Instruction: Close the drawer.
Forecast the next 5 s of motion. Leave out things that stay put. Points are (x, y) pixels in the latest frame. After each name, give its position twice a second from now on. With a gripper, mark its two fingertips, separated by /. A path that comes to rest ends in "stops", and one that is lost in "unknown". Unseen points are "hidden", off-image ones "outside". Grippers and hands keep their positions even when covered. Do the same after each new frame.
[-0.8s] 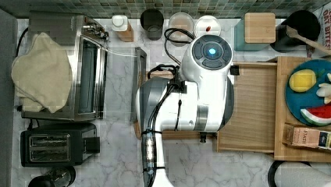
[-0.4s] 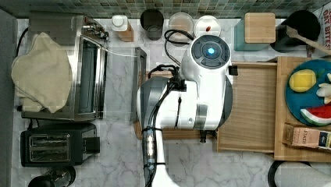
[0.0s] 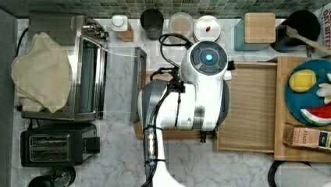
wooden drawer with black handle: (247, 107) (247, 107) (247, 107) (247, 107) (249, 107) (259, 107) (281, 108) (298, 108) stops
gripper: (189, 87)/(185, 84) (190, 87)/(185, 86) (191, 89)/(187, 88) (195, 101)/(191, 100) (203, 103)/(199, 102) (213, 103)/(208, 104) (237, 100)/(233, 99) (256, 104)/(252, 104) stops

